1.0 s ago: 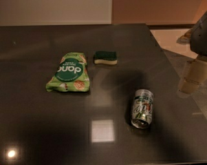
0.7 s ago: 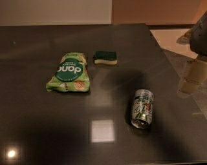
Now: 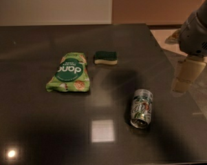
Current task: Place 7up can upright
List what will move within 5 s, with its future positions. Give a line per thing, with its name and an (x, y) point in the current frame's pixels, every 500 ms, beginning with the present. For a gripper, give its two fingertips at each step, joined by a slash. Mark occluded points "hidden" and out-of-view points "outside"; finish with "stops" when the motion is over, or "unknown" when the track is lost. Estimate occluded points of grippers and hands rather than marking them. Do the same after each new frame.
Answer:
silver and green 7up can: (141, 109) (141, 109) (141, 109) (142, 109) (142, 109) (142, 109) (142, 109) (141, 107) (141, 102) (139, 90) (134, 81)
robot gripper with beige fingers: (166, 42)/(176, 95) (146, 50)/(168, 99) (130, 58)/(166, 104) (122, 70)/(168, 110) (116, 83)/(168, 118) (115, 94)/(168, 123) (117, 104)/(164, 125) (125, 109)/(152, 121) (124, 104)/(148, 117) (126, 88)/(144, 106) (124, 72)/(135, 92)

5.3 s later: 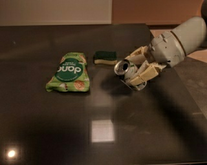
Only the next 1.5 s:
silver and green 7up can: (130, 75) (126, 77) (125, 79) (124, 81)
robot gripper with beige fingers: (123, 62)/(129, 83) (122, 64)/(125, 83) (122, 67)/(123, 84) (123, 70)/(122, 85)

